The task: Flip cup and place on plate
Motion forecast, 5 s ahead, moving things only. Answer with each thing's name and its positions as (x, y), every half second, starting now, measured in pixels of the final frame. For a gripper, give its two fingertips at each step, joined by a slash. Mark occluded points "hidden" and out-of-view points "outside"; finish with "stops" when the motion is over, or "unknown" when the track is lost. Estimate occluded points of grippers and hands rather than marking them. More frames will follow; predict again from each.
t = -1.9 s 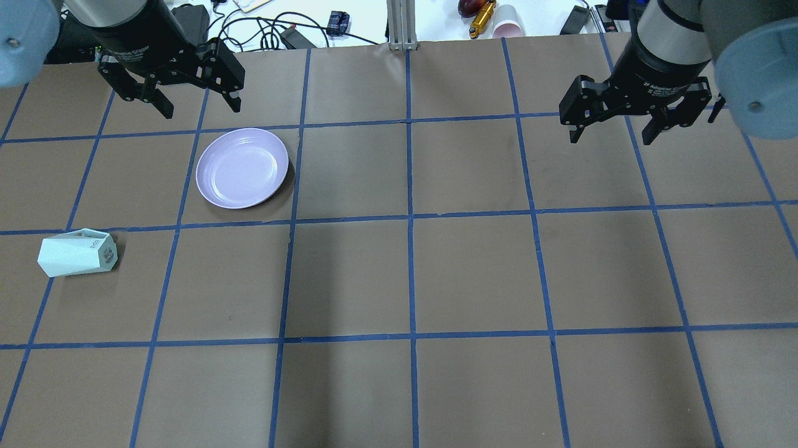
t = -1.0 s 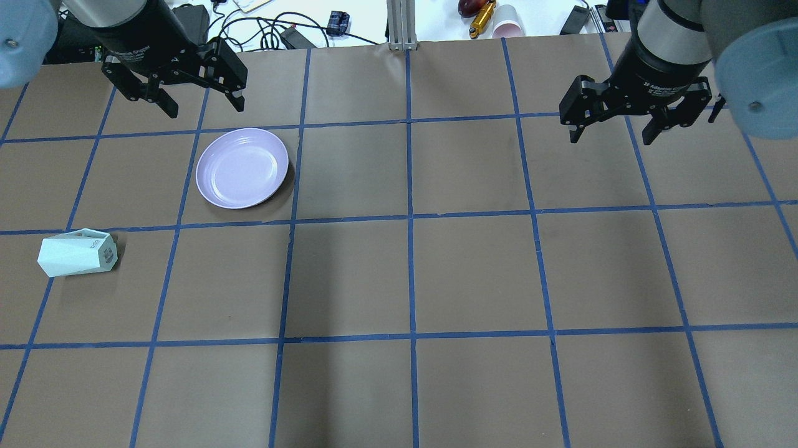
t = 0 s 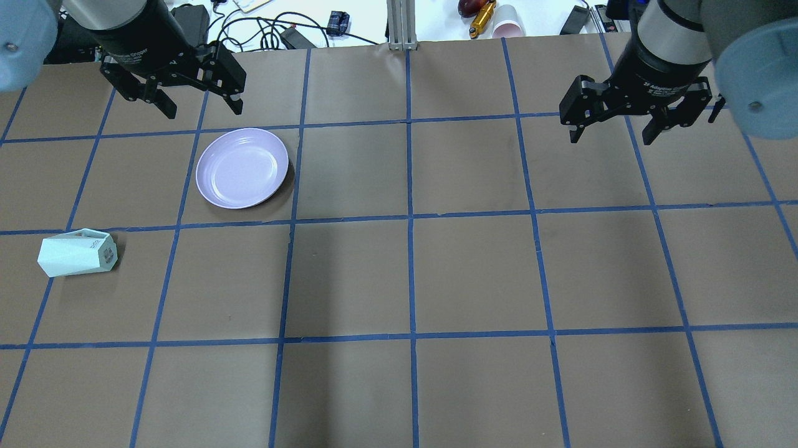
robot's left gripper: (176, 119)/(236, 114) (173, 123)/(234, 119) (173, 123)/(234, 119) (150, 122)/(210, 116) (99, 124)/(159, 115) (45, 135)/(106, 121) outside/(58, 139) outside/(5, 170) outside outside outside

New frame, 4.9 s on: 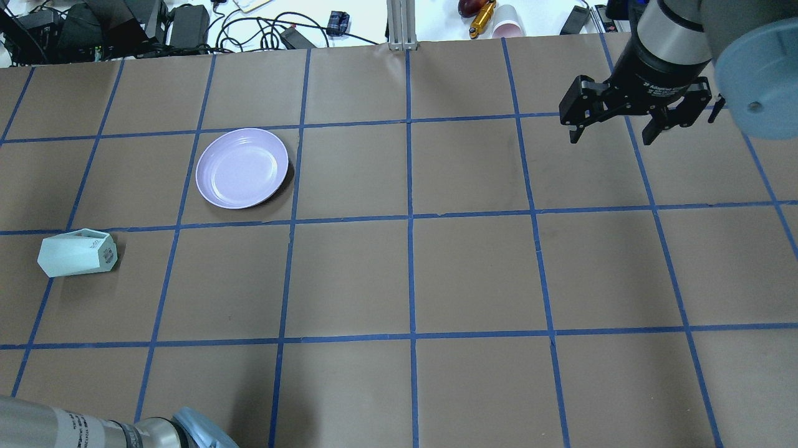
robot's left gripper: outside outside outside (17, 251)/(24, 240) (40, 255)/(42, 241) (54, 260)/(53, 246) (64, 263)/(58, 251) (72, 263)/(63, 254) (79, 261)/(70, 252) (91, 255)/(79, 246) (95, 253)/(83, 244)

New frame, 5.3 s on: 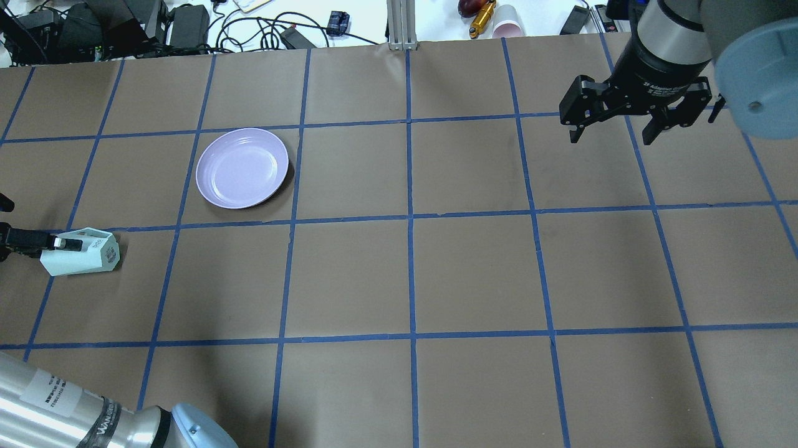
mint green faceted cup: (80, 253) (80, 251) (77, 246) (72, 240) (67, 233) (65, 225) (69, 203) (77, 182) (97, 164) (128, 147) (162, 134)
robot's left gripper: (98, 251)/(90, 245) (98, 249)/(94, 246) (94, 245)/(92, 243) (90, 240)/(89, 238) (84, 231)/(83, 230) (83, 216)/(82, 214) (88, 199)/(88, 197) (98, 180)/(98, 178) (118, 161)/(119, 159) (152, 144)/(155, 142) (191, 132)/(195, 131)

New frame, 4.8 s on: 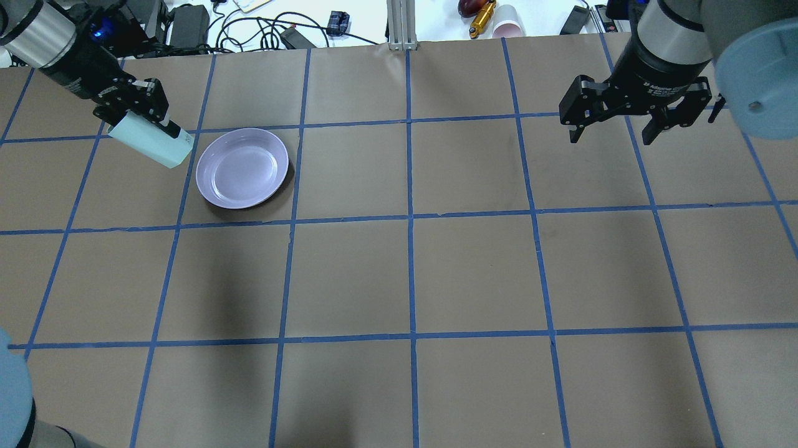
mint green faceted cup: (153, 137) (174, 129) (190, 127) (210, 136) (224, 145) (229, 153) (229, 156) (231, 160) stops
robot's left gripper: (177, 135)/(181, 134) (201, 130)/(205, 130) (215, 128)/(219, 129) (236, 144)/(240, 146) (247, 151)/(251, 152) (250, 159)/(255, 161) (252, 162)/(256, 163) (254, 167)/(259, 169) (256, 170)/(261, 172) (246, 167)/(269, 175) (233, 156)/(273, 171)

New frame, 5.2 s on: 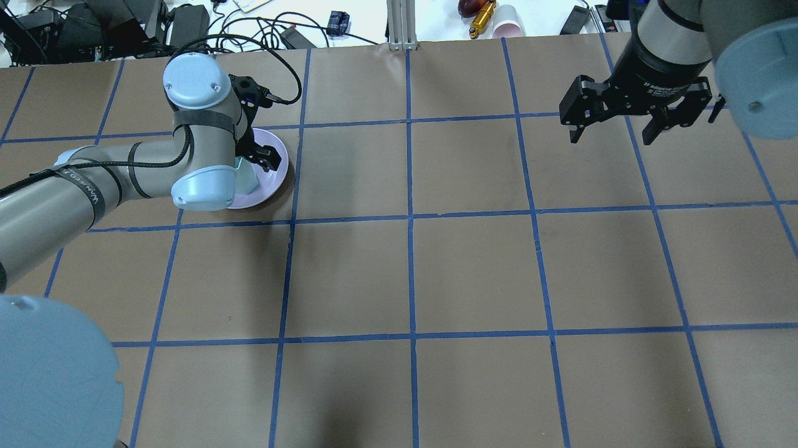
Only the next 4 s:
robot's left gripper: (232, 151)/(273, 166) (223, 134)/(267, 148) (198, 116)/(248, 131) (181, 104)/(235, 117) (180, 107)/(235, 118) (163, 127)/(225, 131) (160, 139)/(224, 133) (158, 132)/(223, 123) (158, 130)/(223, 121)

